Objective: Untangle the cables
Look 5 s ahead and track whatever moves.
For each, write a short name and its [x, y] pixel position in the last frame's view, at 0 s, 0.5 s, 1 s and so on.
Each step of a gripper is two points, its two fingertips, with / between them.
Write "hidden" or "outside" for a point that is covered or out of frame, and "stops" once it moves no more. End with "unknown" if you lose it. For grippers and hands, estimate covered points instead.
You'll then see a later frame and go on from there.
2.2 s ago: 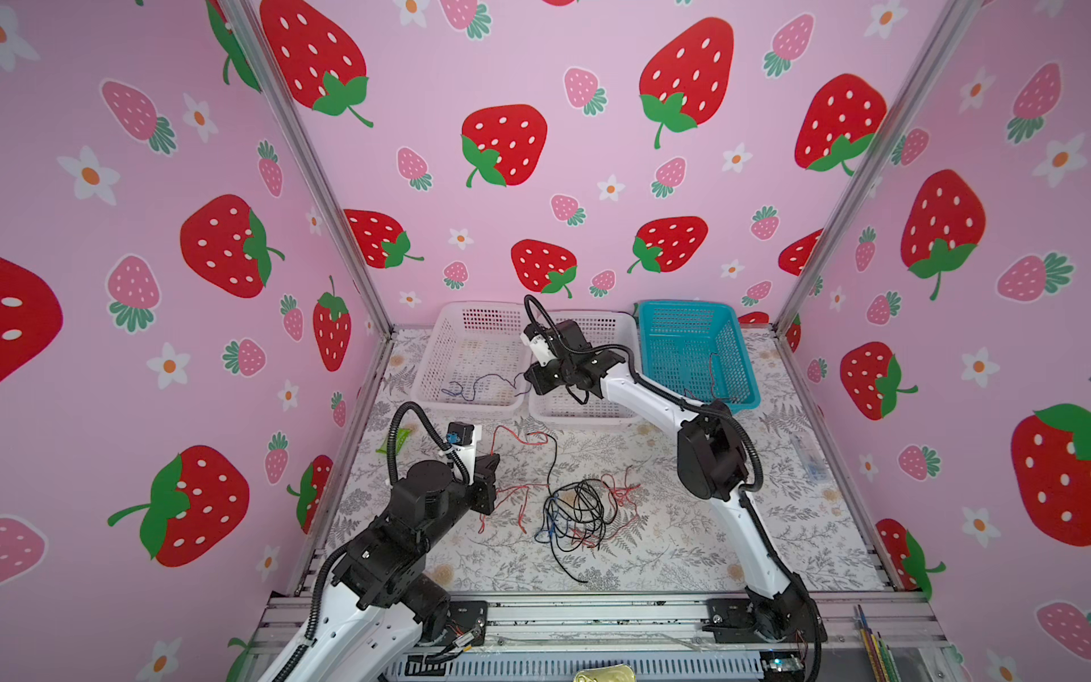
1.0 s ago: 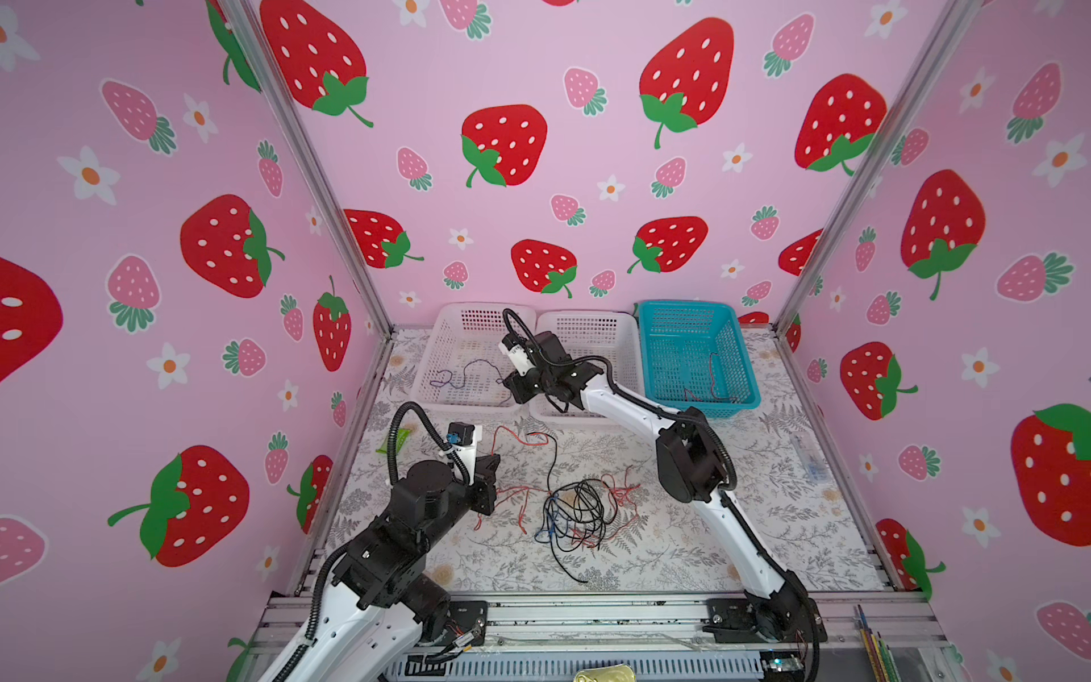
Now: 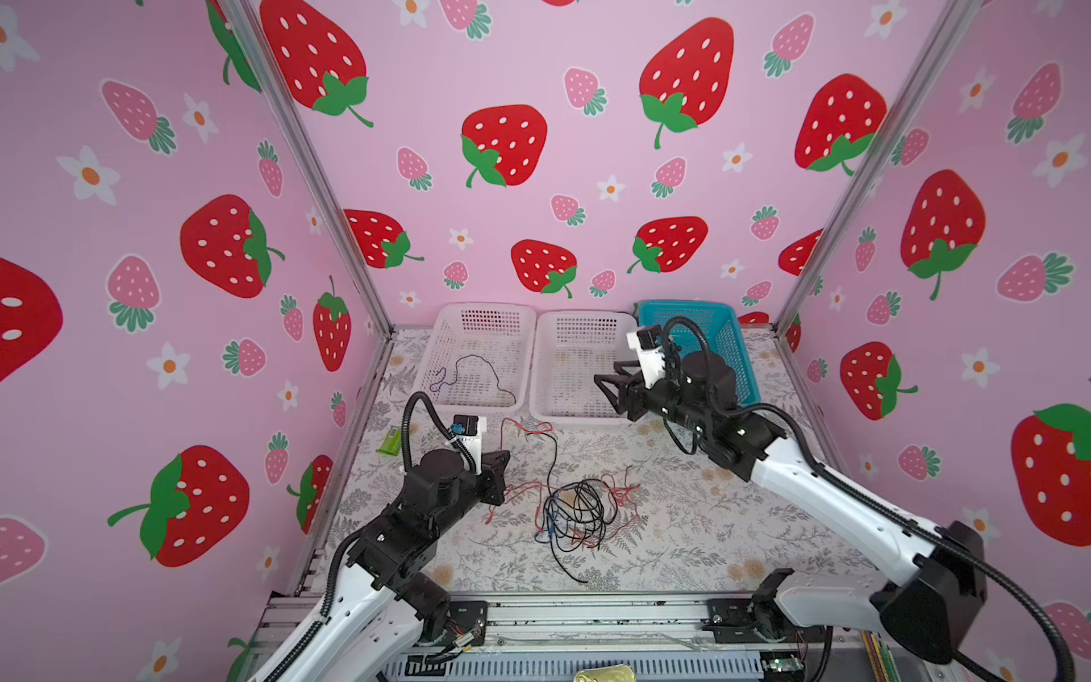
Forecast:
red cable: [518, 462] [538, 435] [552, 417] [554, 410] [551, 406] [549, 406] [548, 406] [547, 406] [544, 403] [521, 396] [494, 403]
red cable: [513, 500] [549, 475] [572, 456] [573, 444] [571, 443] [570, 443] [568, 443] [568, 442] [566, 442] [578, 443] [606, 443]
robot's left gripper: [506, 453]/[507, 453] [533, 431]/[534, 431] [557, 407]/[557, 407] [554, 402]/[555, 402] [551, 400]/[551, 399] [548, 397]/[549, 397] [545, 397]/[546, 397] [545, 398]/[546, 398] [543, 397]/[544, 397] [512, 395]/[513, 395] [473, 404]/[474, 404]
robot's right gripper: [596, 379]/[613, 369] [597, 474]/[607, 459] [565, 486]/[576, 476] [566, 473]/[576, 469] [564, 472]/[574, 468] [562, 482]/[574, 475] [555, 480]/[568, 472] [541, 474]/[554, 468] [550, 466]/[553, 465] [583, 464]/[584, 464] [628, 458]/[628, 458]

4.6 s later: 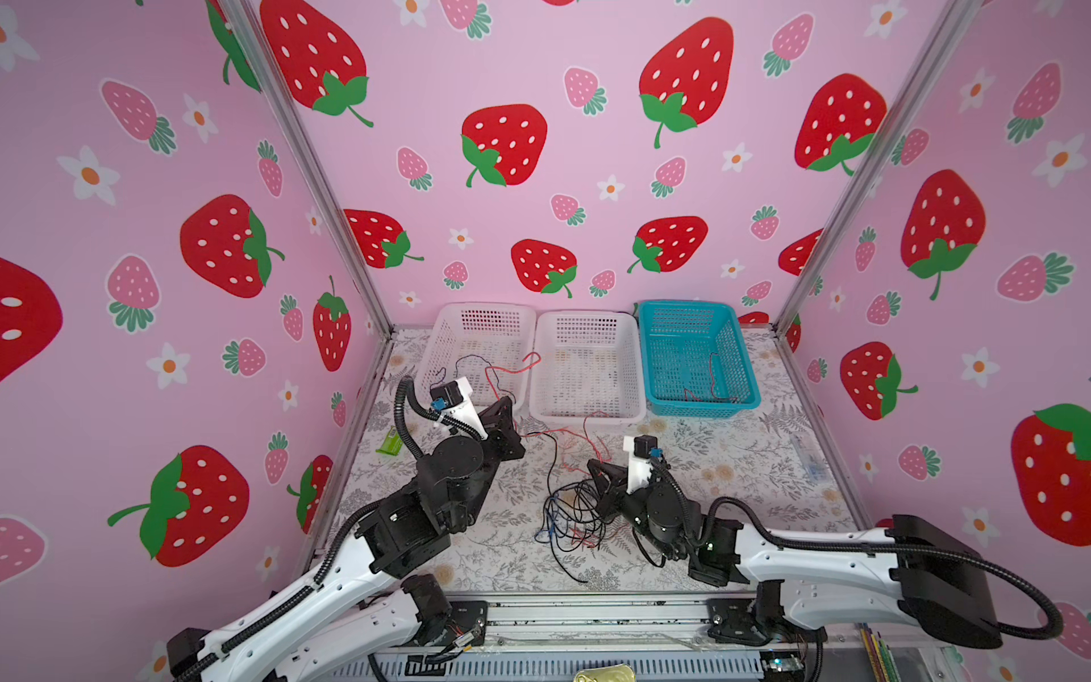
red cable: [515, 394] [489, 406] [518, 442] [532, 464] [532, 472] [532, 472] [552, 448] [622, 372] [685, 326] [694, 344] [691, 353]
red cable: [581, 443] [612, 443] [638, 433] [675, 379] [699, 361] [688, 379] stops
robot's left gripper: [504, 398]/[505, 398] [467, 408]/[468, 408] [502, 433]/[503, 433] [513, 445]/[514, 446] [509, 454]/[510, 455] [509, 453]/[510, 453] [526, 432]/[526, 433] [599, 354]/[600, 354] [676, 297]/[677, 298] [679, 332]/[679, 332] [673, 338]/[683, 343]
robot's right gripper: [592, 462]/[592, 462] [636, 455]/[636, 455] [646, 441]/[647, 441] [691, 391]/[691, 391] [715, 369]/[716, 369] [695, 364]/[709, 369] [716, 351]/[744, 360] [742, 393]/[784, 406] [761, 424]/[806, 435] [762, 437]/[807, 446] [763, 438]/[807, 447]

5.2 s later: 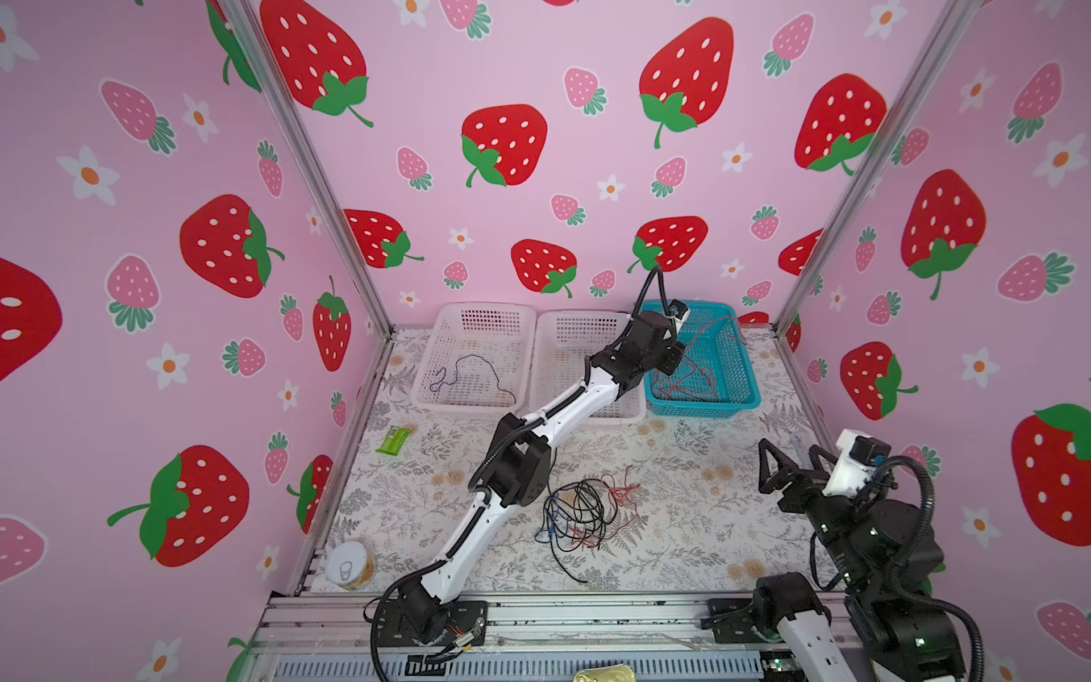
red cable: [610, 501] [610, 501] [610, 501] [610, 501] [610, 501] [609, 500] [609, 467] [610, 430] [619, 414] stops
short red cable: [593, 529] [593, 529] [593, 529] [593, 529] [593, 529] [593, 539] [593, 508] [600, 489] [603, 481] stops
black cable: [583, 508] [583, 508] [583, 508] [583, 508] [583, 508] [585, 508] [581, 494] [595, 481] [599, 462] stops
short blue cable: [554, 530] [554, 530] [554, 530] [554, 530] [554, 530] [554, 530] [559, 515] [578, 500] [583, 488] stops
robot's left gripper: [670, 335]/[685, 344] [639, 307]/[658, 312] [599, 318]/[626, 324] [533, 381]/[564, 386] [505, 434]/[535, 442] [510, 439]/[538, 447] [522, 445]/[549, 454] [546, 457]/[569, 469] [555, 466]/[576, 481] [560, 465]/[577, 478] [566, 463]/[571, 466]
robot's right gripper: [763, 439]/[807, 447] [762, 437]/[807, 447] [721, 429]/[760, 438] [643, 465]/[677, 464] [629, 504]/[649, 503] [629, 507]/[630, 507] [632, 461]/[632, 461] [636, 416]/[637, 416] [650, 396]/[651, 396] stops

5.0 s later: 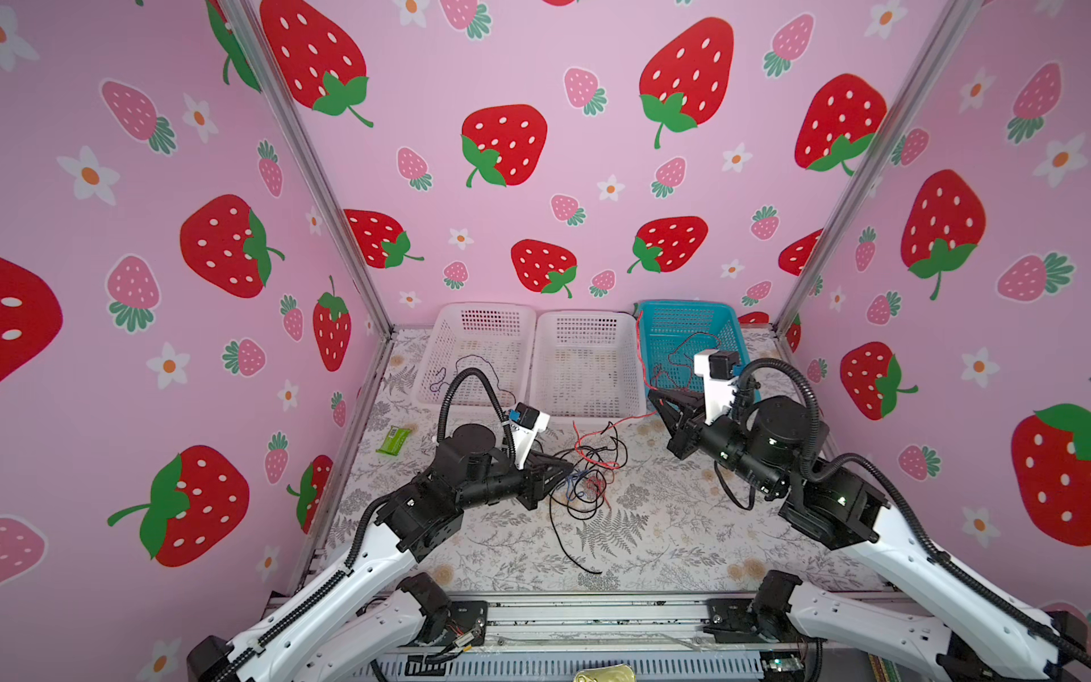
red cable: [620, 406] [627, 419] [635, 448] [647, 473] [664, 461] [680, 414] [683, 395] [685, 375] stops
short red cable: [595, 477] [597, 480] [596, 490] [594, 500] stops
black cable: [593, 460] [591, 465] [580, 470] [570, 472] [567, 472] [571, 477] stops
short blue cable: [578, 486] [578, 496] [558, 493] [531, 494] [517, 512] stops
robot's left gripper: [566, 463]/[571, 466] [567, 468]/[568, 468] [548, 452]/[549, 452] [528, 445]/[528, 445] [535, 445]/[536, 446] [541, 459]/[542, 459] [542, 463]/[542, 464] [543, 468]/[544, 469] [544, 468]/[544, 469] [546, 471]/[547, 471] [551, 475]/[551, 475]
robot's right gripper: [649, 393]/[650, 393] [653, 407]/[654, 407] [655, 437]/[656, 437] [682, 456]/[683, 456] [691, 453]/[692, 453] [710, 415]/[711, 415] [740, 370]/[741, 370] [731, 359]/[732, 360] [712, 346]/[732, 354] [626, 406]/[647, 401] [582, 474]/[593, 458]

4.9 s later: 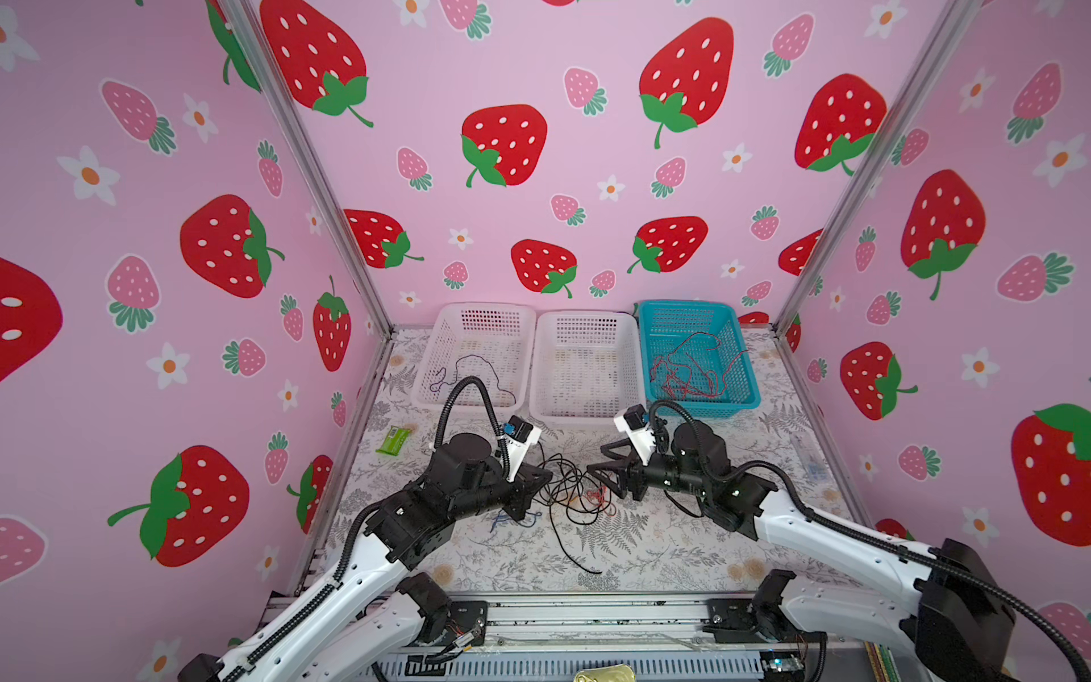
short red cable: [592, 503] [592, 503] [594, 500] [603, 495] [624, 490] [636, 506] stops
black cable: [576, 483] [576, 483] [584, 470] [605, 443] [651, 412] [708, 369] [670, 346] [632, 324] [607, 309] [598, 338] [595, 368]
robot's right gripper: [588, 468]/[600, 452] [573, 471]/[578, 464] [584, 451]/[584, 451] [635, 399]/[636, 399] [699, 344]/[700, 344] [774, 295]/[774, 295] [683, 292]/[683, 292] [647, 259]/[648, 259] [630, 254]/[631, 254] [607, 295]/[607, 295] [609, 343]/[609, 343]

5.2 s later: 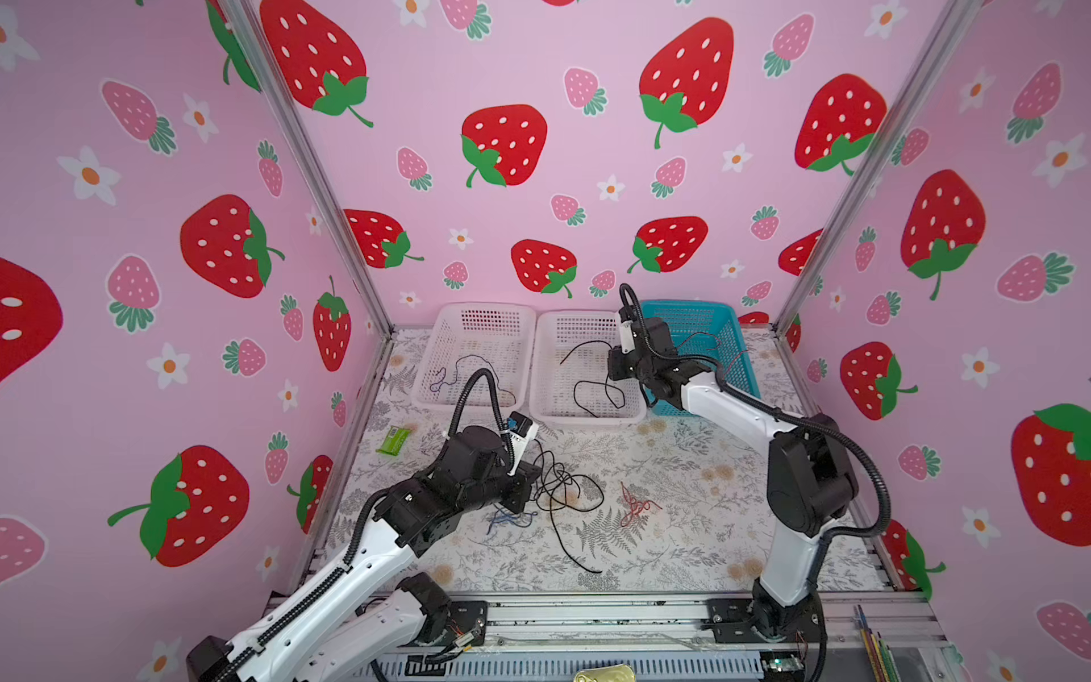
black cable: [595, 379] [589, 392] stops
robot's left gripper: [538, 470]/[539, 470] [539, 470]/[540, 471] [541, 471]/[542, 471] [550, 465]/[550, 465] [550, 442]/[550, 442] [552, 440]/[553, 440] [553, 442]/[553, 443] [551, 442]/[551, 443] stops
robot's right gripper: [610, 352]/[613, 352] [615, 333]/[627, 333] [595, 392]/[617, 381] [587, 476]/[604, 454] [598, 480]/[613, 464] [597, 469]/[608, 459] [582, 475]/[588, 470] [579, 474]/[581, 472] [579, 473]/[582, 470] [579, 473]/[579, 472] [587, 472]/[589, 471]

